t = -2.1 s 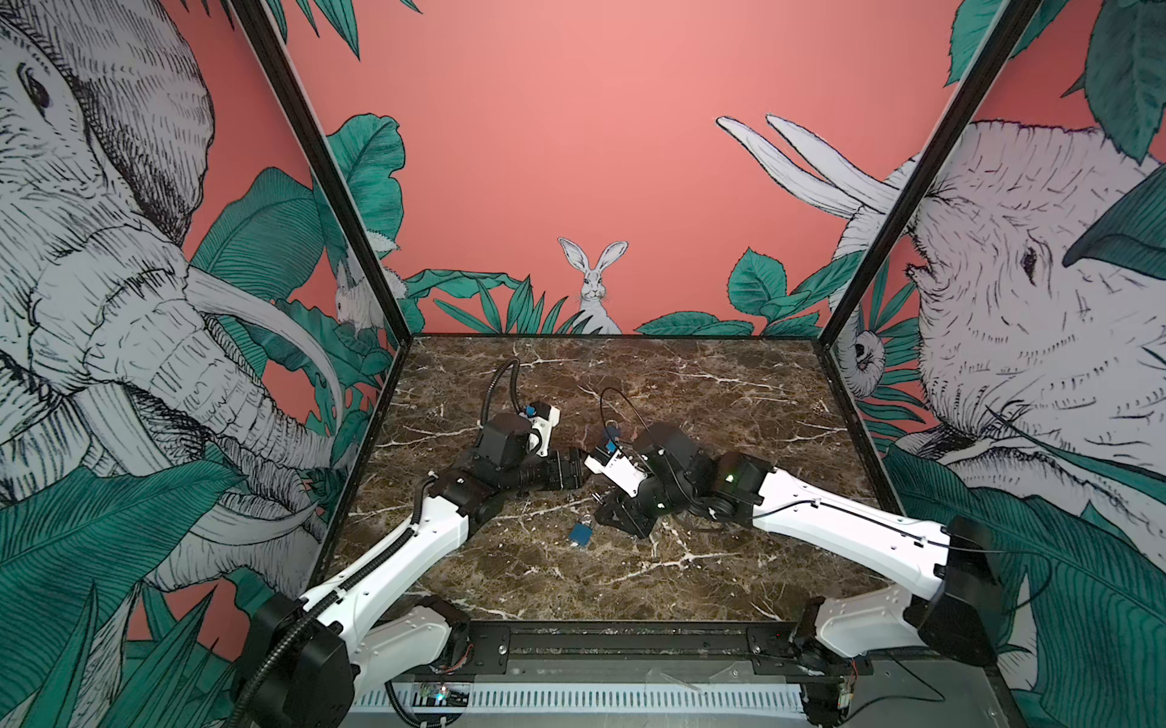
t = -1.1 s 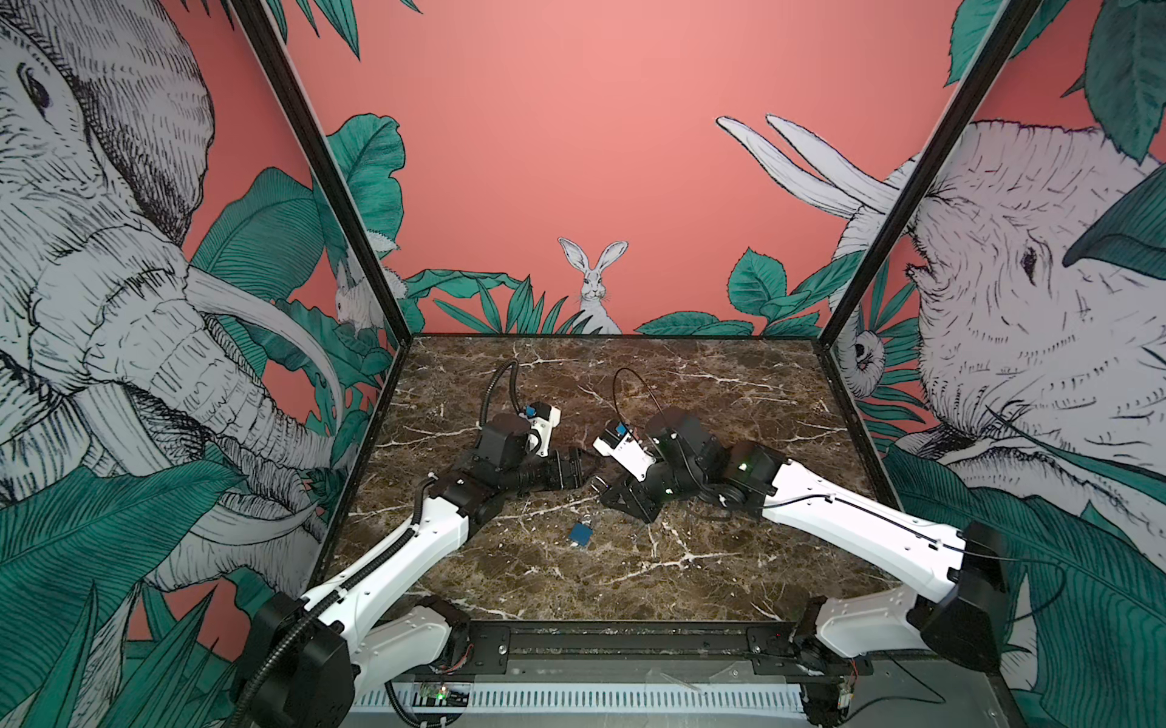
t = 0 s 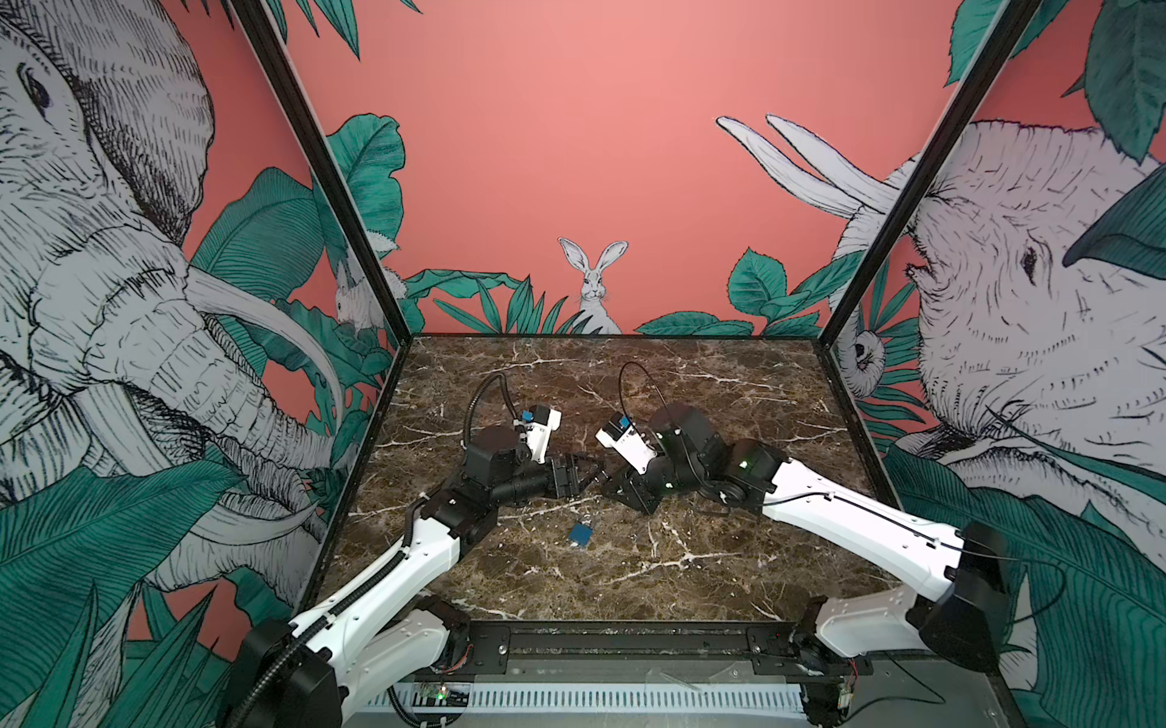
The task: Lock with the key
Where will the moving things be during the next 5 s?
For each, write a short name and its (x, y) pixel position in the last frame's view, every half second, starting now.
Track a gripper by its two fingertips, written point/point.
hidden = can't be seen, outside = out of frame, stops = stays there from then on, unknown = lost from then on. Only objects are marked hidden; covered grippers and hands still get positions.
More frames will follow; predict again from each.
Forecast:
robot's left gripper: (582, 464)/(604, 465) (587, 460)/(603, 462) (593, 461)/(604, 463) (592, 459)/(599, 460) (595, 457)/(596, 457) (596, 459)/(596, 459) (591, 456)/(591, 456) (585, 448)/(585, 448) stops

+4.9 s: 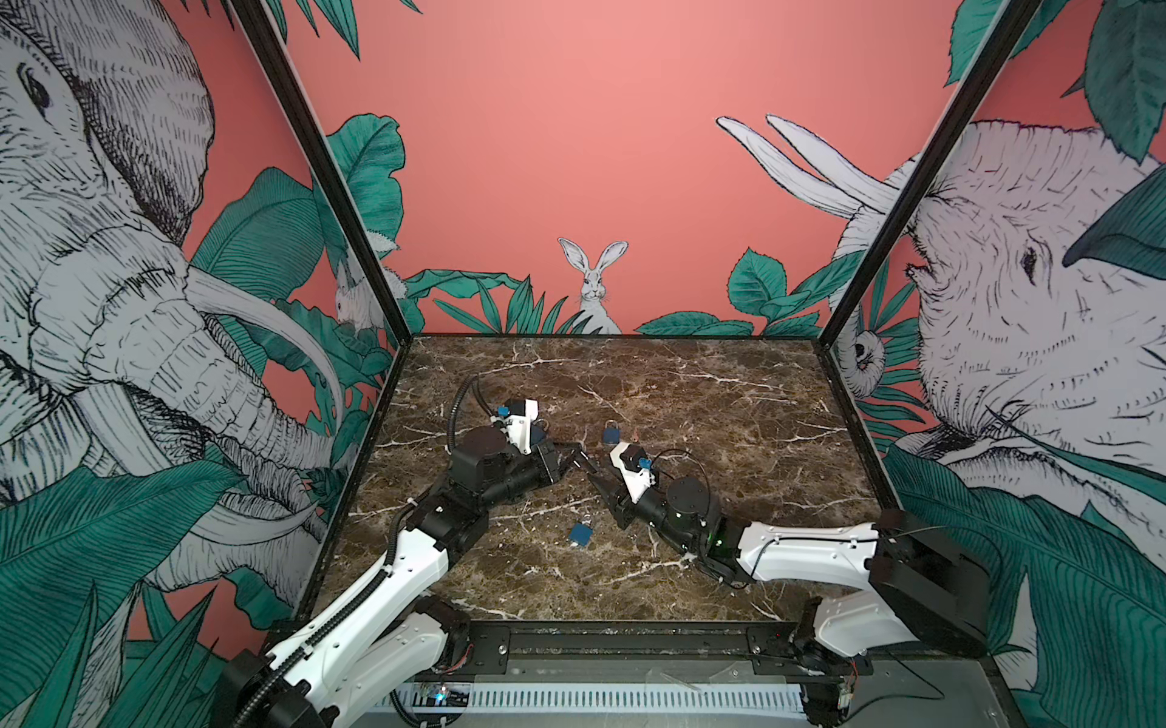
dark grey padlock: (587, 460) (587, 460) (587, 459) (592, 453) (597, 447) (596, 442) (595, 440) (594, 435) (588, 428) (585, 420) (583, 417)
robot's left gripper: (580, 447)/(580, 447) (580, 447)/(580, 447) (579, 447)/(580, 447) (584, 444)/(584, 444) (593, 432)/(593, 432) (593, 428)/(593, 429) (591, 427)/(591, 427) (591, 422)/(591, 422) (589, 417)/(589, 417) stops
robot's right gripper: (588, 475)/(600, 463) (588, 472)/(597, 462) (589, 472)/(593, 467) (595, 469)/(598, 465) (601, 459)/(603, 458) (601, 454)/(603, 455) (600, 451)/(601, 452) (598, 447)/(598, 447) (596, 440)/(597, 440) stops

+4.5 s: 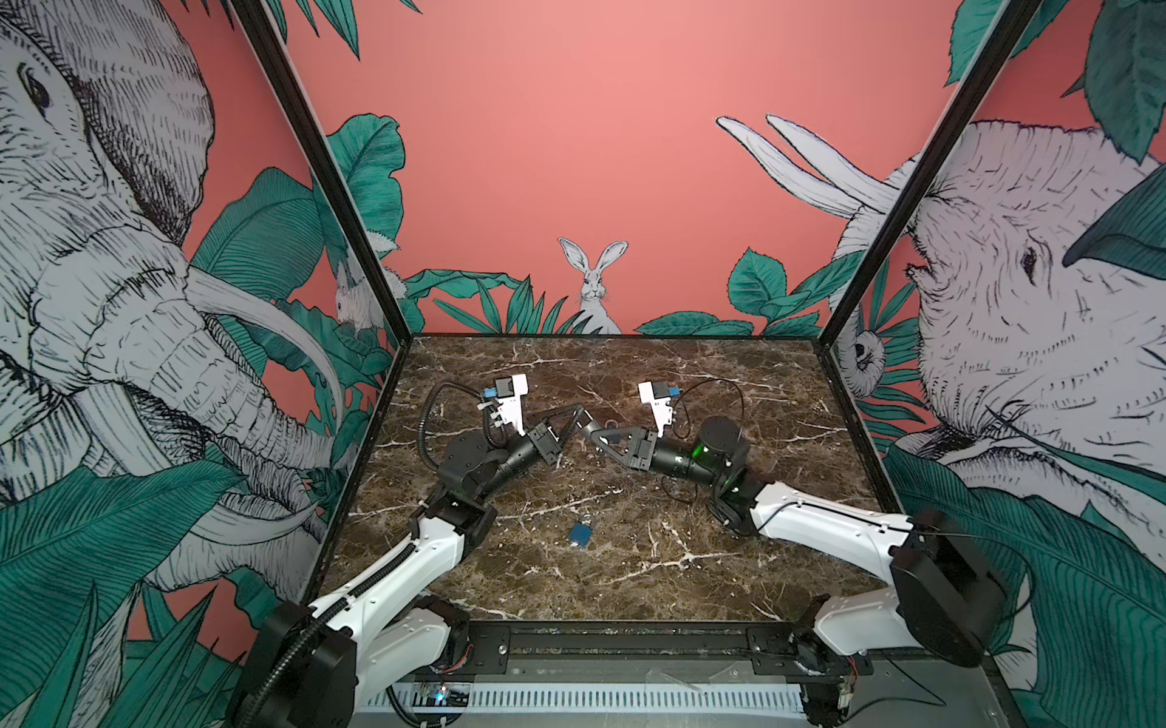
dark grey padlock: (585, 420) (583, 417) (581, 415) (582, 416) (588, 408) (595, 403) (600, 438) (599, 453) stops
small silver key: hidden hidden hidden hidden hidden (612, 419) (619, 449) (618, 464) stops
robot's left gripper: (586, 412)/(586, 412) (582, 418)/(582, 418) (578, 413)/(578, 413) (580, 417)/(580, 417) (576, 419)/(579, 420) (574, 441)/(580, 442) (576, 434)/(584, 440) (582, 437)/(588, 442) (586, 441)/(589, 444) stops
robot's right gripper: (593, 432)/(594, 432) (592, 434)/(593, 434) (587, 421)/(587, 421) (590, 424)/(591, 424) (592, 421)/(593, 422) (604, 408)/(605, 408) (609, 449)/(610, 449) (612, 465)/(611, 465) stops

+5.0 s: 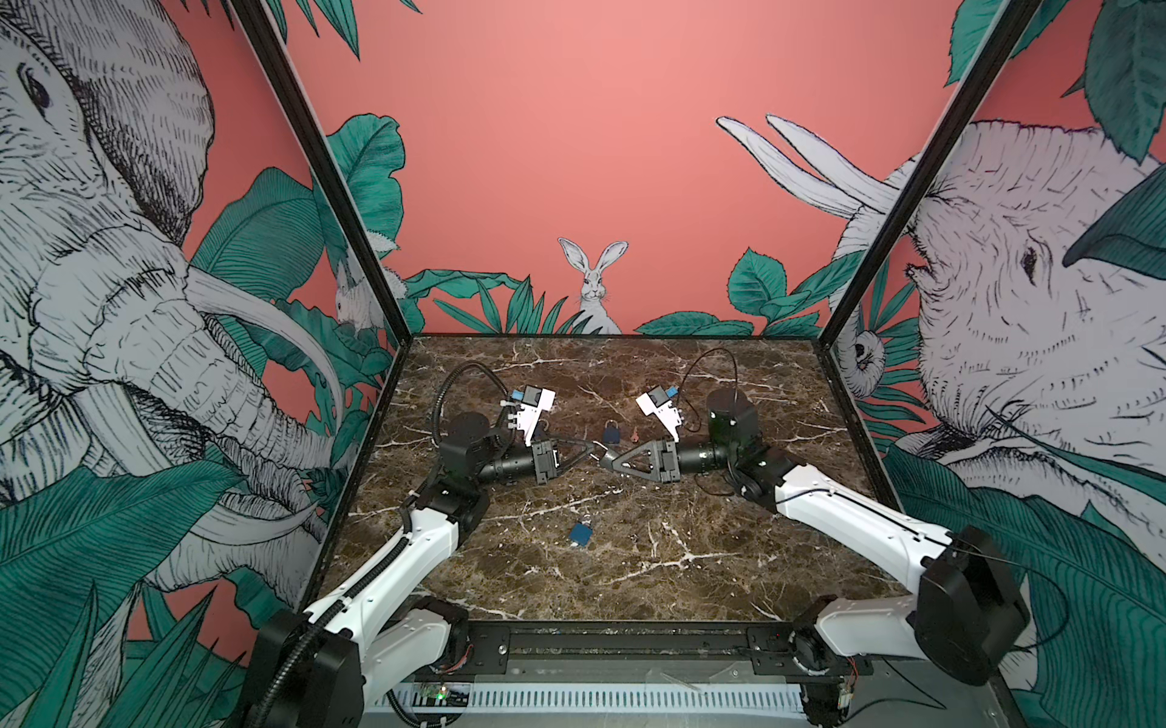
dark grey padlock: (601, 451) (598, 447) (602, 442) (599, 433) (594, 425) (593, 420) (595, 416) (605, 426) (607, 431) stops
small silver key: (618, 462) (616, 458) (617, 455) (615, 445) (610, 436) (609, 431) (610, 427) (618, 437) (621, 444) stops
robot's left gripper: (592, 445)/(592, 445) (593, 442)/(593, 443) (595, 435)/(596, 435) (593, 432)/(593, 433) (589, 420)/(589, 420) (587, 413)/(587, 413) (585, 407)/(585, 407) (595, 418)/(595, 418) (596, 419)/(596, 419) (604, 427)/(604, 427) (604, 426)/(604, 426)
robot's right gripper: (613, 467)/(614, 466) (610, 460)/(611, 459) (608, 455)/(608, 455) (606, 444)/(607, 443) (600, 431)/(600, 432) (597, 421)/(597, 421) (593, 411)/(594, 411) (607, 434)/(609, 435) (633, 455)/(638, 453) (624, 457)/(638, 457) (619, 451)/(627, 451)

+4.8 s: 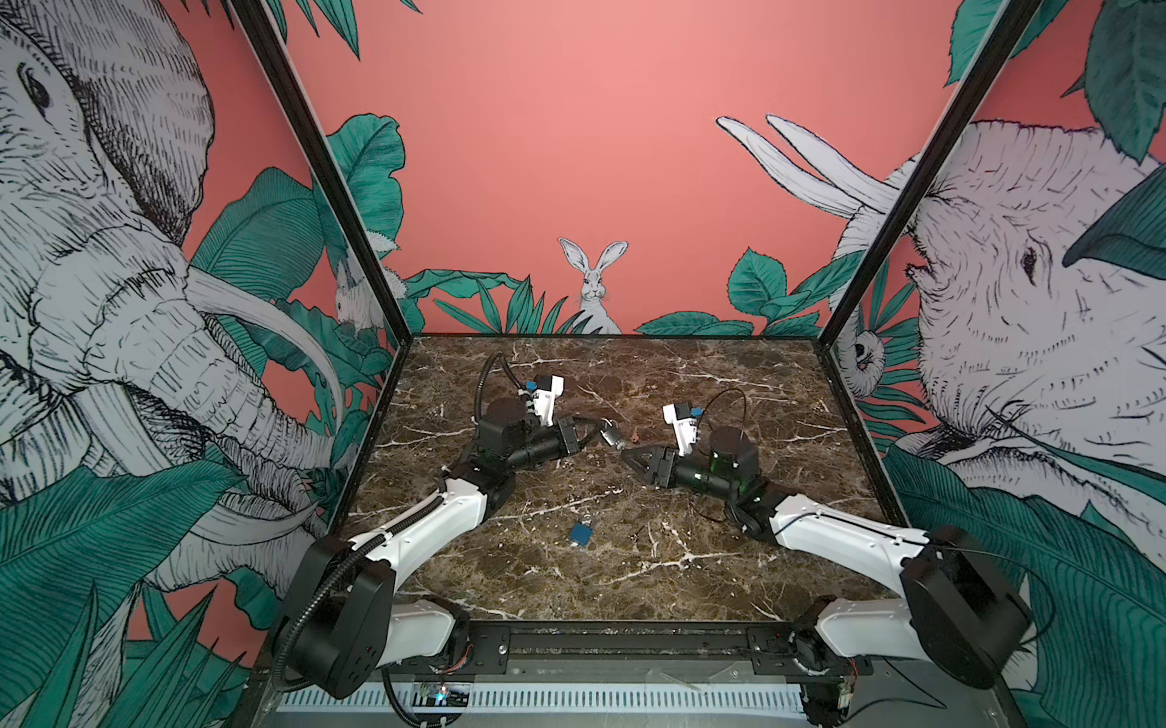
dark grey padlock: (610, 435) (610, 435) (610, 435) (611, 434) (609, 428) (617, 435) (650, 477) (696, 517) stops
small silver key: (621, 448) (621, 447) (621, 446) (622, 446) (628, 450) (659, 465) (716, 491) hidden hidden hidden hidden
robot's left gripper: (603, 424)/(603, 424) (604, 427)/(604, 427) (605, 424)/(605, 424) (605, 421)/(605, 421) (608, 425)/(608, 425) (602, 415)/(602, 415) (649, 467)/(649, 467) (696, 504)/(696, 504) (704, 509)/(705, 509) stops
robot's right gripper: (621, 455)/(632, 455) (617, 450)/(623, 450) (616, 449)/(621, 448) (617, 447)/(618, 447) (628, 455)/(628, 455) (656, 471)/(657, 471) (718, 500)/(719, 501) (735, 523)/(736, 523) stops

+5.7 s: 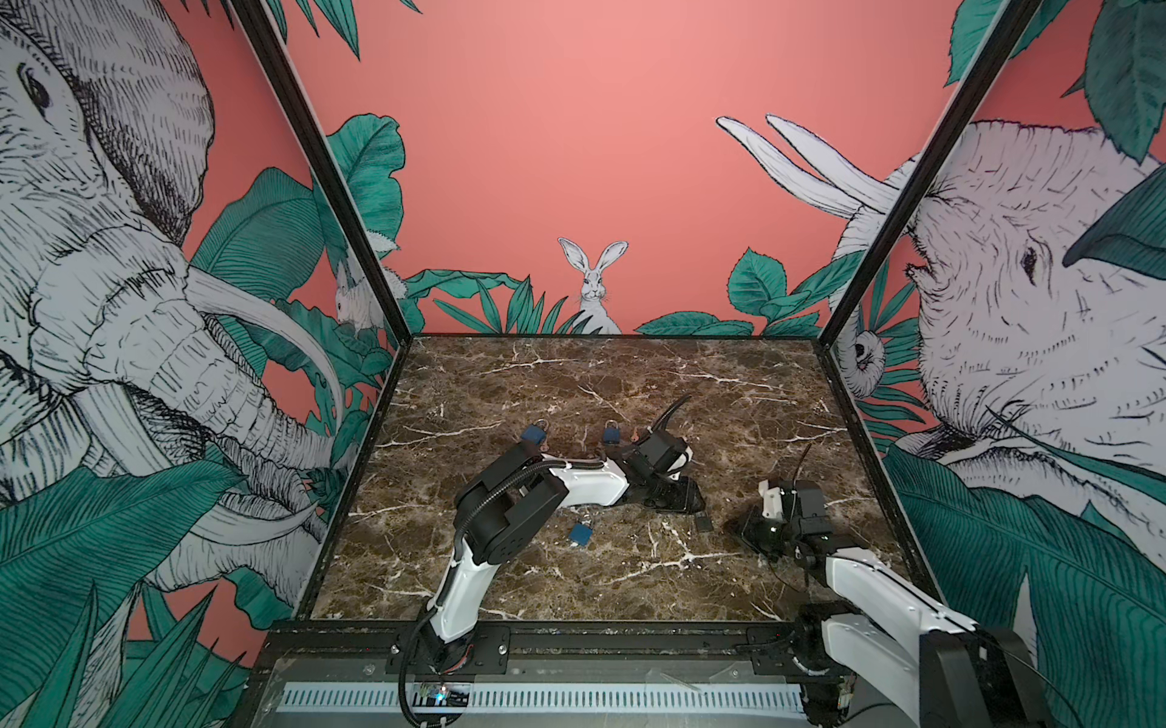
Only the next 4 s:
robot's left gripper: (687, 504)/(704, 505) (671, 491)/(690, 494) (622, 436)/(652, 444) (445, 445)/(500, 434) (425, 449)/(471, 442) (450, 437)/(491, 439) stops
robot's right gripper: (726, 526)/(727, 527) (722, 517)/(725, 520) (731, 508)/(749, 520) (757, 464)/(802, 482) (761, 453)/(810, 458) (752, 449)/(798, 447) (745, 445)/(789, 443) (756, 431)/(802, 435) (758, 432)/(803, 436)

